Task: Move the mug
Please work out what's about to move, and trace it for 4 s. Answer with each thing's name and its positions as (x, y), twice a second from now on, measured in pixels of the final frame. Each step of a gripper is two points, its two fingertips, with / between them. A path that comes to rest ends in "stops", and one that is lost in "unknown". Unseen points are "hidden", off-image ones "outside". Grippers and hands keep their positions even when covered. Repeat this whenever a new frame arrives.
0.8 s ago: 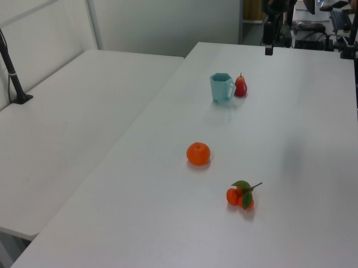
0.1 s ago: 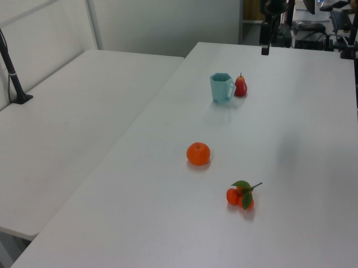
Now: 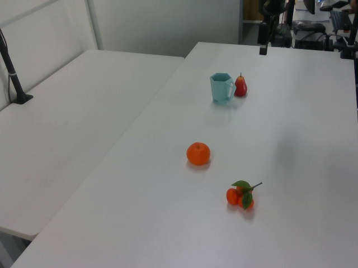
light blue mug: (222, 88) (222, 88) (222, 88) (222, 88) (218, 88) (228, 103) (239, 114) (245, 116) (245, 116)
gripper: (270, 42)/(262, 54) (253, 60)/(243, 70) (239, 84)/(226, 94) (234, 91)/(226, 96) (230, 93)/(227, 95) (236, 104)/(233, 106) (256, 118)/(253, 122) (270, 107)/(259, 120) (269, 61)/(258, 75)

